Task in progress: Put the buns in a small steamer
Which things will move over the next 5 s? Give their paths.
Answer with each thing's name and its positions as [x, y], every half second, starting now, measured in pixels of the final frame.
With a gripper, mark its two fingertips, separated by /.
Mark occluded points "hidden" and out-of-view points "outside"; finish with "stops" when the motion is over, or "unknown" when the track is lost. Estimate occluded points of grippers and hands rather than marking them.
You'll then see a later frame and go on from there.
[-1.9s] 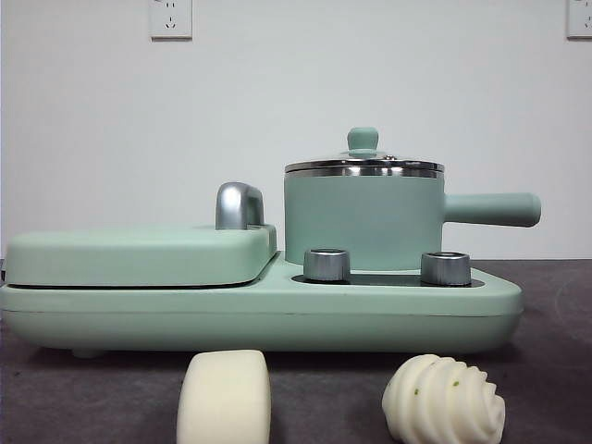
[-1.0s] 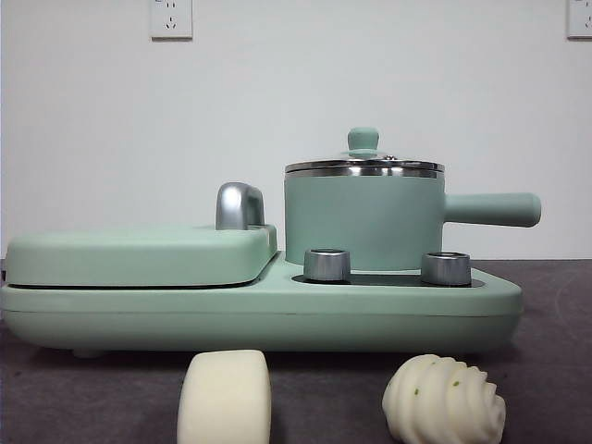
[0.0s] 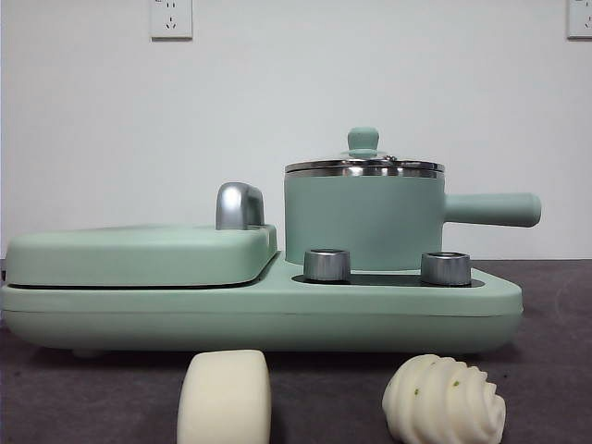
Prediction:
glass pot lid with green knob: [364, 157] [364, 157] [364, 157] [364, 157] [364, 157] [364, 157] [364, 157] [365, 157] [357, 135] [276, 96] [186, 95]
left gripper: outside outside [86, 29]/[120, 0] [152, 64]/[198, 5] [234, 94]/[290, 45] [303, 125]/[359, 94] [333, 142]/[378, 124] [349, 150]/[383, 142] [342, 124]/[372, 119] [263, 81]/[291, 77] [176, 81]/[202, 78]

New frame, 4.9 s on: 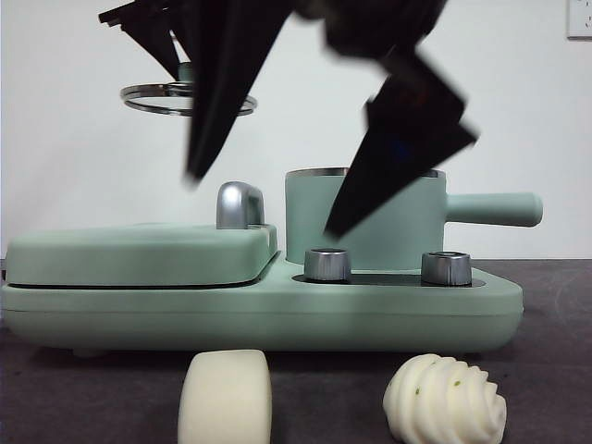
glass pot lid with green knob: [189, 94] [174, 95] [163, 97] [159, 98] [159, 98] [159, 98] [162, 97] [172, 96] stops
smooth white steamed bun: [225, 401] [234, 390] [271, 268] [323, 79] hidden hidden hidden hidden hidden hidden hidden
swirled bun with green specks: [443, 403] [443, 403] [443, 403] [443, 403] [443, 403] [443, 403] [443, 403] [443, 403] [440, 401] [404, 222] [390, 136]
left gripper: [179, 80]/[205, 78] [164, 81]/[191, 79] [153, 82]/[180, 82] [149, 84]/[176, 83] [149, 84]/[176, 83] [149, 84]/[176, 83] [152, 84]/[179, 83] [162, 83]/[190, 81] stops
right gripper: [192, 180]/[331, 237] [204, 301]/[301, 312] [248, 260]/[305, 252] [318, 115]/[349, 120] [318, 174]/[356, 181] [315, 122]/[378, 140] [450, 50]/[513, 73] [478, 270]/[552, 261] [423, 405]/[503, 380] [391, 230]/[446, 221] [376, 133]/[416, 136]

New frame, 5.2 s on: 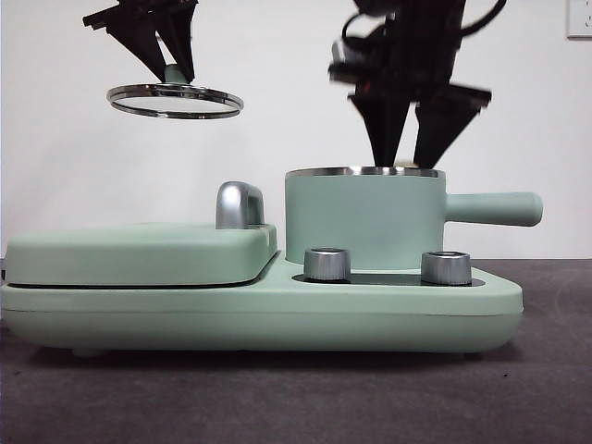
glass pot lid with green knob: [175, 95] [175, 95] [176, 95] [211, 92] [284, 88] [353, 109] [370, 128] [365, 146] [367, 153] [366, 158] [365, 158]
left gripper: [165, 82]/[192, 80] [165, 82]/[192, 80] [165, 82]/[193, 80] [198, 75]/[226, 74] [268, 68]/[298, 66] [334, 91]/[368, 86] [351, 110]/[385, 106] [348, 132]/[381, 128] [351, 144]/[382, 140] [350, 149]/[380, 145] [310, 91]/[374, 75]
right gripper: [386, 178]/[420, 179] [375, 190]/[415, 192] [367, 156]/[425, 158] [412, 0]/[489, 13] outside outside outside outside outside outside outside

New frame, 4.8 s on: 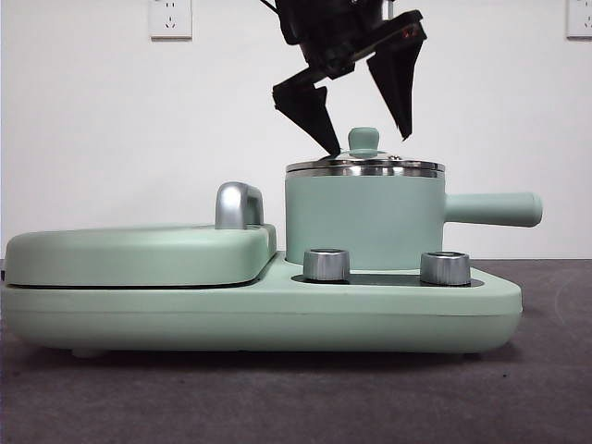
left gripper: [337, 155]/[406, 139] [275, 15]/[332, 0] [106, 39]/[143, 0] [7, 36]/[33, 0] [12, 5]/[40, 0] outside outside outside outside outside outside

